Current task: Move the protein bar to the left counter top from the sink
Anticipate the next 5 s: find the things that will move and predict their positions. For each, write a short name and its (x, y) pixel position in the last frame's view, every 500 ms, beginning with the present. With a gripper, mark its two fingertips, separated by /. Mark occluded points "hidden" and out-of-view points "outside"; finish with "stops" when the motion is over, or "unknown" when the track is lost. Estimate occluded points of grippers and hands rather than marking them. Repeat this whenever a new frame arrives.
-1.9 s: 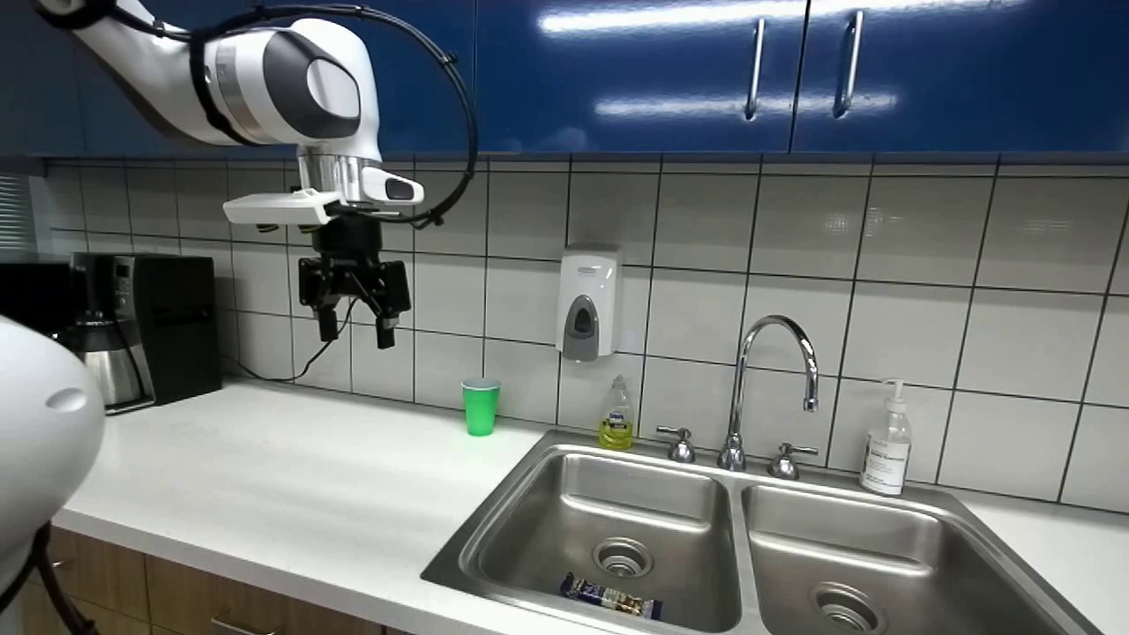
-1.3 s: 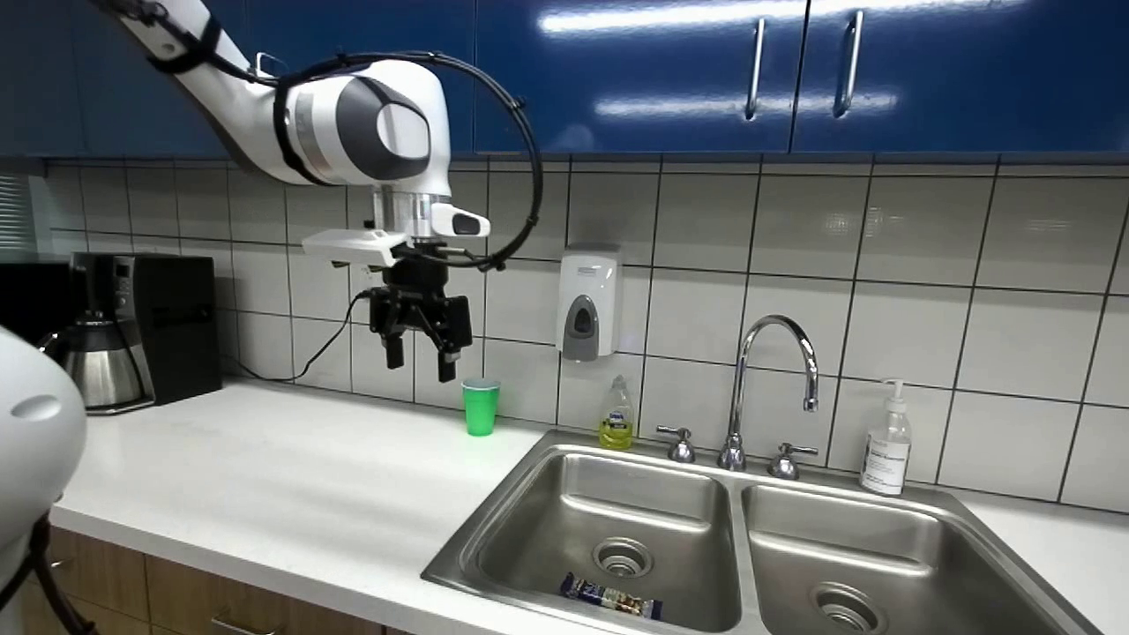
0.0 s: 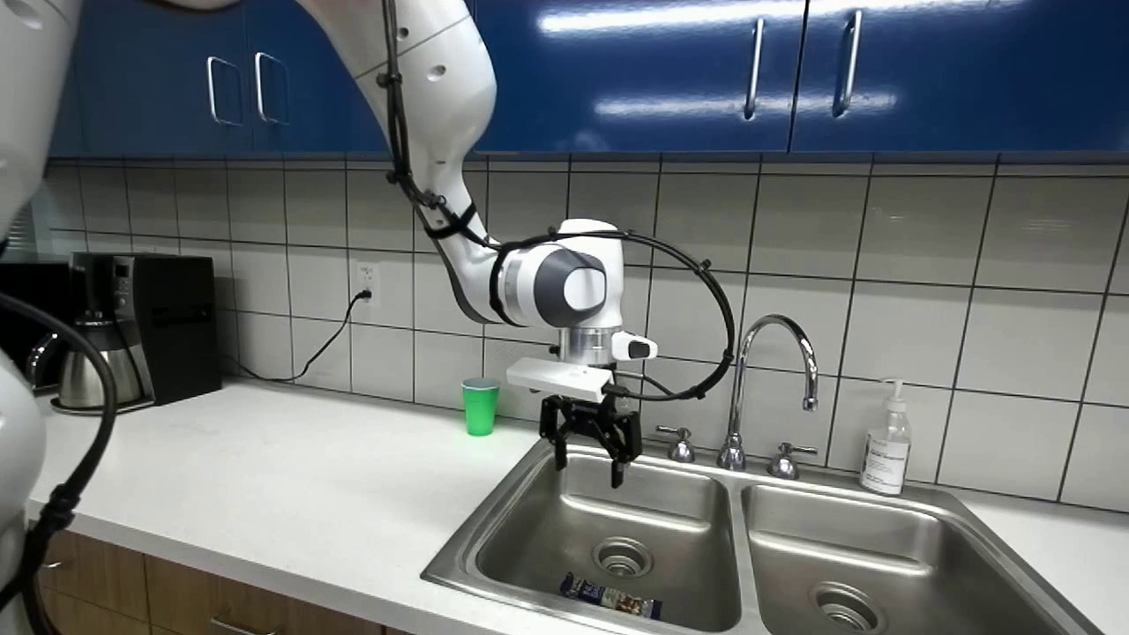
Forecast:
gripper: (616, 483)/(562, 469) (636, 531)/(584, 517) (645, 564)/(593, 550) (647, 577)/(596, 563) (647, 576)/(596, 562) (641, 584)/(593, 566) (621, 592)/(587, 562) (614, 601)/(597, 565) (607, 598)/(604, 563) (602, 606)/(605, 572) (601, 613)/(605, 578)

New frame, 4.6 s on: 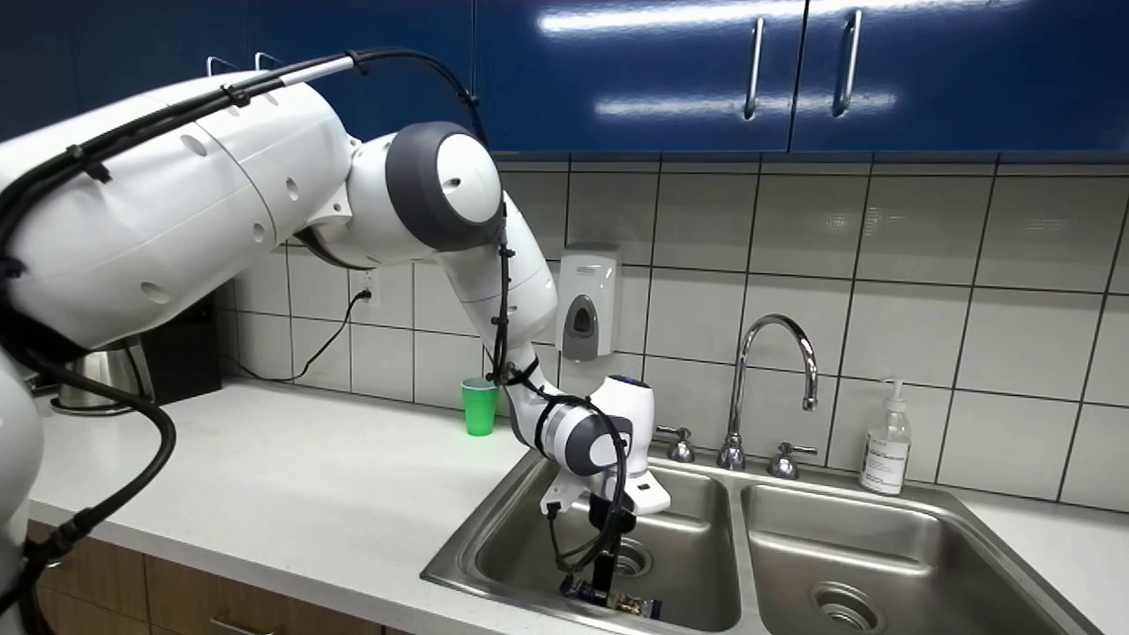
blue wrapped protein bar: (610, 596) (610, 596) (610, 596) (610, 596) (610, 596) (610, 597) (610, 596) (613, 568) (618, 509) (609, 481) (569, 471)
gripper: (603, 608)/(606, 573) (600, 614)/(604, 580) (604, 613)/(609, 580) (605, 614)/(609, 581) (604, 619)/(609, 585) (607, 617)/(609, 599) (608, 613)/(609, 602) (613, 586)/(614, 576) (619, 515)/(618, 506) (616, 491)/(609, 483) (584, 480)/(572, 474)

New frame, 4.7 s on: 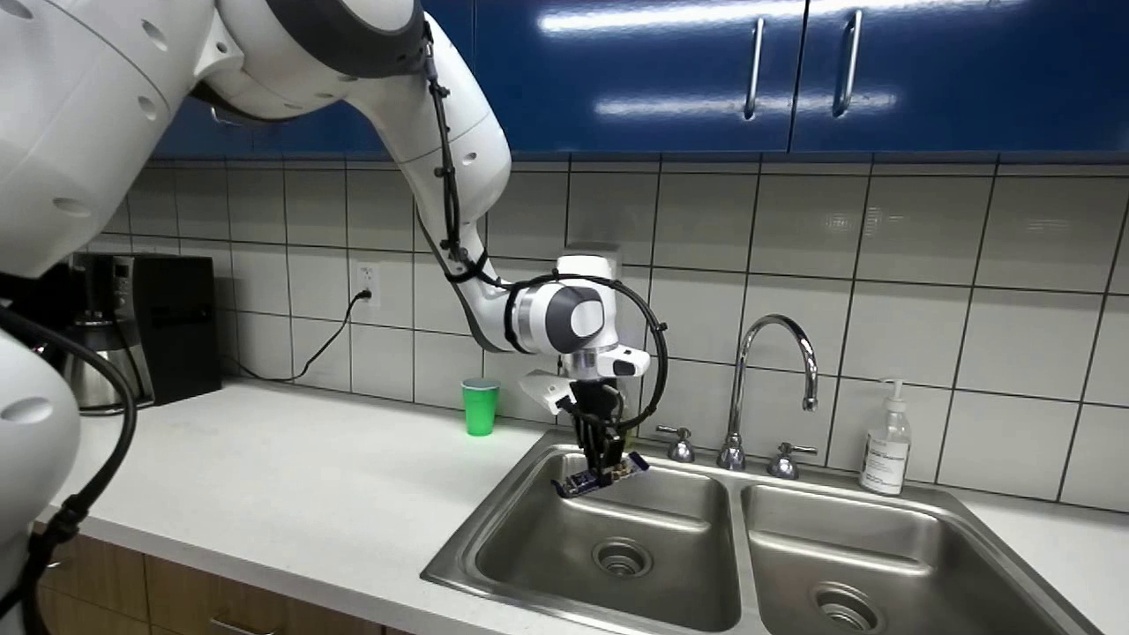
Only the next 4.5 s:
blue wrapped protein bar: (600, 474) (540, 471) (459, 492) (424, 504) (390, 516) (376, 522) stops
gripper: (606, 485)/(597, 478) (551, 478)/(538, 474) (470, 494)/(454, 492) (406, 512)/(386, 512) (389, 517)/(368, 520) (399, 512)/(357, 520) (411, 499)/(350, 509) (433, 472)/(377, 470) (443, 466)/(387, 460) (431, 477)/(371, 470)

